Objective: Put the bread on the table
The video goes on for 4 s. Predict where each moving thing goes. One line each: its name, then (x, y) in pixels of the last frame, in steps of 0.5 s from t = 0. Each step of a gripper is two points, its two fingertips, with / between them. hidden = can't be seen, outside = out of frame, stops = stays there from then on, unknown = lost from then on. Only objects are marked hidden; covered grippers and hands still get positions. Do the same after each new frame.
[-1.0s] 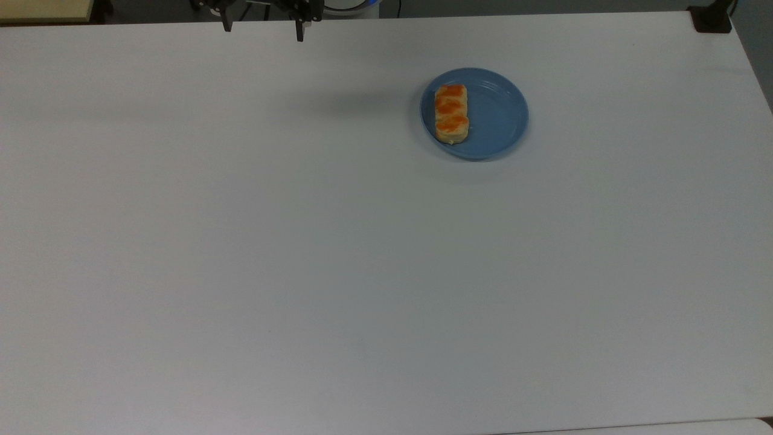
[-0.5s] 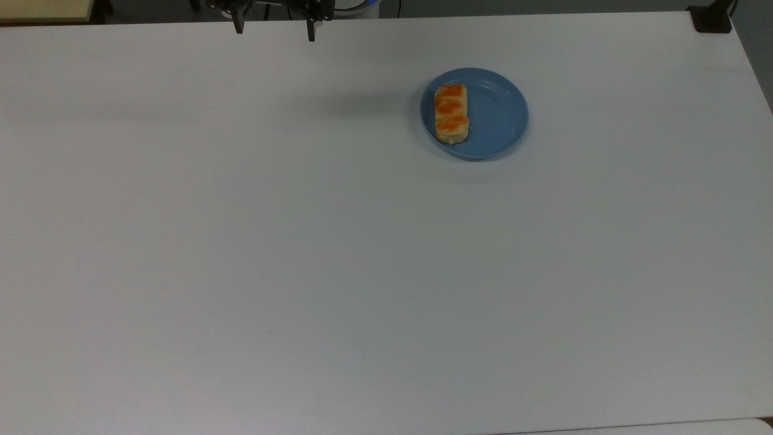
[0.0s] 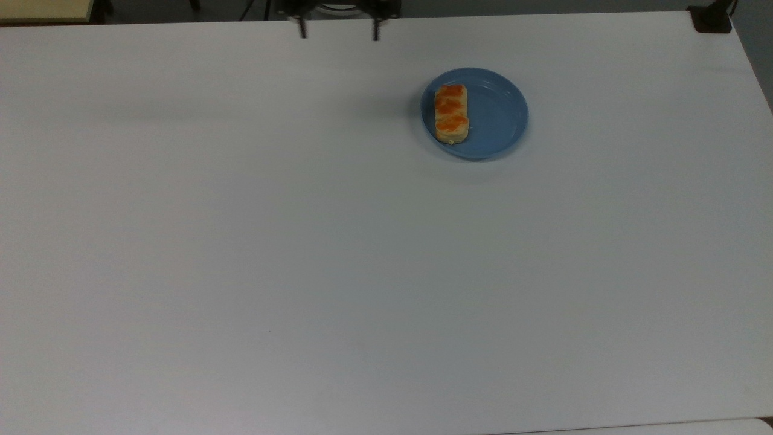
golden bread loaf: (452, 114) (452, 114) (452, 114) (455, 116) (463, 126) (479, 178) (488, 206) stops
gripper: (310, 33)/(375, 36) (443, 62)/(498, 64) (443, 102)/(490, 105) (449, 115)/(469, 116) (459, 117)/(477, 117) (474, 160)/(495, 160) (473, 211)/(507, 210) (460, 192)/(516, 195) (384, 70)/(447, 77)

